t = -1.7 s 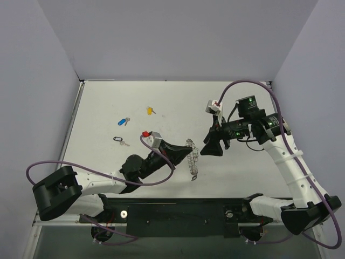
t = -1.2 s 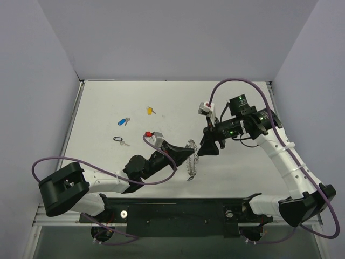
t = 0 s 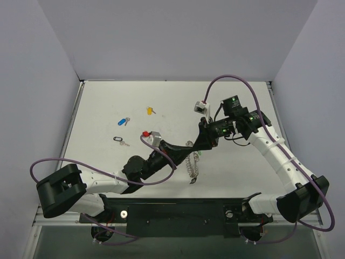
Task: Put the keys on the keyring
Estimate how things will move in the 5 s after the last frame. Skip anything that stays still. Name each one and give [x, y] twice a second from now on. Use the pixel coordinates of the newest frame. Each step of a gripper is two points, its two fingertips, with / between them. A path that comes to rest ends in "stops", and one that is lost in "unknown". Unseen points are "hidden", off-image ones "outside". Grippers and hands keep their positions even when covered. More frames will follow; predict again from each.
large metal keyring with small rings: [192, 160] [192, 160] [192, 160] [191, 160] [191, 160] [195, 162] [201, 167] [204, 172] stops
key with green tag: [198, 154] [197, 155] [196, 155] [196, 155] [197, 155] [199, 158] [206, 163] [210, 168] stops
robot's left gripper: [193, 148]/[193, 148] [191, 149]/[191, 149] [191, 150]/[191, 150] [191, 150]/[191, 150] [191, 150]/[191, 150] [189, 150]/[191, 152] [179, 144]/[184, 152] [200, 159]/[203, 169] [204, 159]/[206, 165] [207, 161]/[207, 161] [207, 160]/[207, 160]
robot's right gripper: [192, 149]/[193, 147] [193, 149]/[193, 147] [192, 149]/[193, 148] [192, 149]/[193, 147] [192, 149]/[192, 148] [194, 151]/[194, 150] [205, 160]/[205, 159] [209, 160]/[208, 159] stops

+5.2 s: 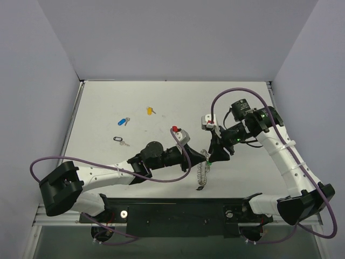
large metal keyring with small rings: [203, 168] [204, 165] [200, 172] [198, 177] [198, 178] [198, 178] [197, 174] [193, 172] [191, 171] [189, 170] [188, 173]
key with green tag: [209, 165] [208, 160] [203, 167] [201, 171] [200, 173] [202, 172] [200, 172] [198, 171] [195, 169] [192, 167] [190, 169]
robot's left gripper: [206, 158]/[206, 158] [203, 154]/[203, 154] [200, 162]/[200, 162] [196, 167]/[196, 167] [197, 167]/[197, 167] [198, 166]/[198, 166] [198, 166]/[198, 166] [196, 165]/[196, 165] [193, 164]/[193, 164] [190, 162]/[190, 162] [188, 163]/[188, 163]
robot's right gripper: [209, 161]/[208, 153] [207, 155]/[209, 147] [206, 157]/[208, 148] [207, 172]/[205, 163] [205, 172]/[203, 165] [203, 171]/[201, 166] [201, 169]/[200, 167] [199, 168]/[199, 167] [195, 165]/[195, 164] [193, 162]/[193, 161] [194, 162]/[194, 161]

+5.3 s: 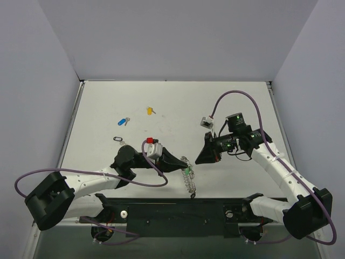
large metal keyring with small rings: [188, 175] [188, 175] [190, 174] [192, 173] [192, 173] [191, 173] [192, 173] [193, 173] [197, 172] [202, 169] [205, 171]
key with green tag: [188, 172] [190, 171] [192, 171] [194, 169] [195, 169] [195, 170] [196, 170] [196, 170] [199, 169] [205, 168] [209, 168]
robot's left gripper: [187, 165]/[187, 165] [187, 166]/[187, 166] [191, 167]/[191, 167] [191, 164]/[191, 164] [192, 165]/[192, 165] [192, 164]/[192, 164] [193, 165]/[193, 165] [193, 165]/[193, 165] [193, 164]/[193, 164] [187, 150]/[191, 161] [198, 154]/[202, 163]
robot's right gripper: [195, 162]/[196, 161] [203, 173]/[201, 164] [205, 173]/[200, 164] [200, 166]/[198, 157] [197, 166]/[195, 159] [196, 167]/[195, 163] [196, 167]/[194, 163] [195, 167]/[194, 164] [195, 166]/[195, 164] [203, 162]/[203, 161] [209, 163]/[209, 161]

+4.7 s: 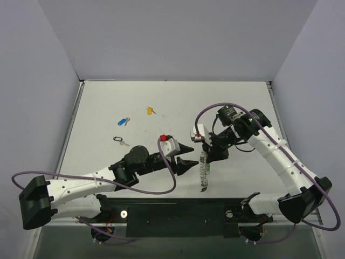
large metal keyring with small rings: [204, 169] [205, 171] [204, 170] [204, 169] [200, 170] [197, 170] stops
key with green tag: [208, 168] [210, 168] [210, 168] [209, 168] [205, 166] [202, 165] stops
robot's left gripper: [193, 149]/[198, 161] [200, 154]/[203, 163] [205, 158]/[207, 163] [208, 160]/[208, 161] [209, 160]/[209, 160] [199, 161]/[199, 161] [195, 154]/[195, 154] [196, 157]/[196, 157] [197, 158]/[197, 158] stops
robot's right gripper: [207, 162]/[207, 160] [209, 163]/[209, 161] [209, 162]/[209, 160] [209, 162]/[209, 161] [210, 162]/[210, 158] [209, 160]/[209, 152] [205, 165]/[203, 156] [205, 167]/[202, 159] stops

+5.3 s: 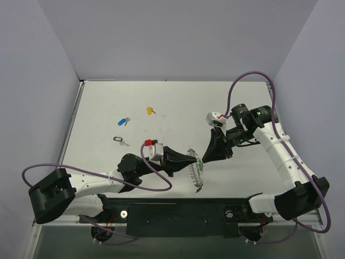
large metal keyring with small rings: [196, 168] [195, 170] [194, 170] [196, 168] [195, 169] [196, 169] [197, 169] [200, 166] [203, 165] stops
robot's left gripper: [196, 159]/[196, 159] [196, 159]/[196, 159] [197, 159]/[197, 159] [197, 158]/[197, 158] [198, 159]/[198, 159] [199, 159]/[199, 159] [199, 158]/[199, 158] [188, 147]/[192, 161] [198, 147]/[202, 158] [203, 153]/[205, 159] [206, 152]/[207, 156]
robot's right gripper: [203, 162]/[202, 160] [199, 163]/[199, 161] [201, 162]/[200, 157] [206, 170]/[202, 158] [204, 166]/[201, 159] [202, 164]/[200, 160] [201, 161]/[200, 159] [203, 157]/[203, 155] [208, 158]/[208, 156] stops

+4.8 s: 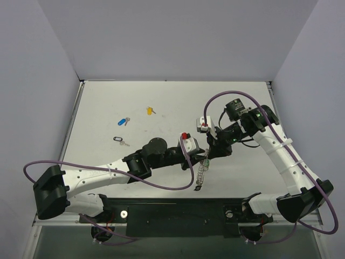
large metal keyring with small rings: [203, 167] [203, 167] [204, 166] [201, 167] [196, 164] [197, 160] stops
key with green tag: [206, 164] [206, 164] [206, 164] [205, 163] [201, 160] [202, 156] [202, 155] [201, 155] stops
robot's left gripper: [204, 152]/[206, 157] [207, 154]/[207, 156] [207, 156]/[207, 157] [204, 159]/[204, 159] [198, 152]/[198, 152] [198, 150]/[198, 150] [197, 149]/[197, 149] stops
robot's right gripper: [208, 158]/[208, 156] [209, 158]/[208, 157] [208, 158]/[208, 157] [209, 157]/[208, 150] [204, 154]/[204, 148] [203, 150]/[203, 144] [202, 151]/[202, 146] [201, 151]/[201, 147] [200, 153]/[200, 149] stops

